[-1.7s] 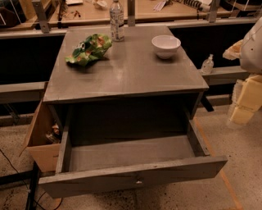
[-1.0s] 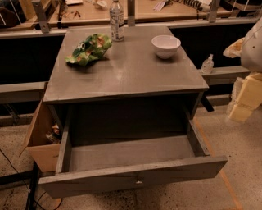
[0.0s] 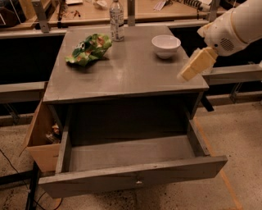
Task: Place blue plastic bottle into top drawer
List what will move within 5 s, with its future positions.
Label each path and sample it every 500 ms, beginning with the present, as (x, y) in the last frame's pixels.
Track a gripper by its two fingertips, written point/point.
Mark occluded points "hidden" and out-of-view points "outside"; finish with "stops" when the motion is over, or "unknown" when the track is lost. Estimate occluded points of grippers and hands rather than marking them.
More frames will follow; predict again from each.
robot gripper: (180, 79)/(199, 32) (156, 64)/(178, 32) (145, 55)/(167, 31) (141, 49)/(161, 29) (138, 48)/(156, 30) (129, 47)/(146, 30) (120, 41)/(137, 26) (112, 35)/(129, 22) (107, 30)/(124, 20) (100, 29)/(118, 19) (99, 30)/(118, 20)

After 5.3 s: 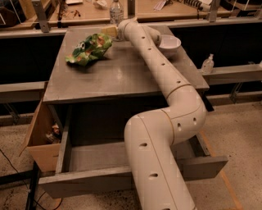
clear plastic bottle with blue label: (117, 21) (116, 21) (114, 21) (112, 21) (117, 18) (126, 15) (137, 16) (132, 23) (133, 23) (135, 28) (139, 39)
robot gripper: (101, 31)/(118, 20) (105, 31)/(118, 22) (109, 29)/(115, 25) (107, 29)/(111, 26) (112, 27)/(116, 23) (123, 25)/(126, 21) (134, 25)/(137, 22) (130, 32)/(132, 28) (131, 33)/(134, 29) (133, 38)/(136, 34) (137, 50)/(139, 46)

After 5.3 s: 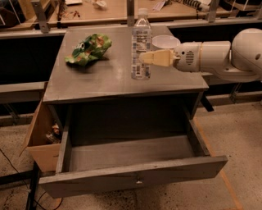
clear plastic bottle with blue label: (142, 46) (138, 55) (134, 59) (131, 78) (129, 97) (133, 105) (132, 111) (133, 118) (135, 125) (137, 131) (142, 135)
robot gripper: (140, 59)/(142, 54) (137, 66)/(139, 62) (133, 71)/(136, 66) (131, 89)/(132, 83) (129, 107)/(129, 101) (134, 115)/(134, 108) (135, 121)/(133, 114) (138, 127)/(136, 117) (142, 133)/(139, 120) (145, 138)/(141, 122) (148, 140)/(143, 124)

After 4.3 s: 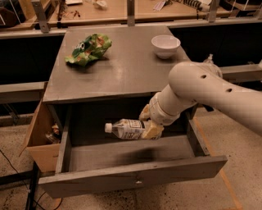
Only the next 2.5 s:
clear plastic bottle with blue label: (136, 130) (140, 134) (145, 138) (149, 141) stops
robot gripper: (144, 137)/(140, 122) (147, 140)/(142, 124) (149, 142)/(144, 126) (154, 148)/(145, 118) (158, 148)/(147, 110) (160, 130)/(156, 114)

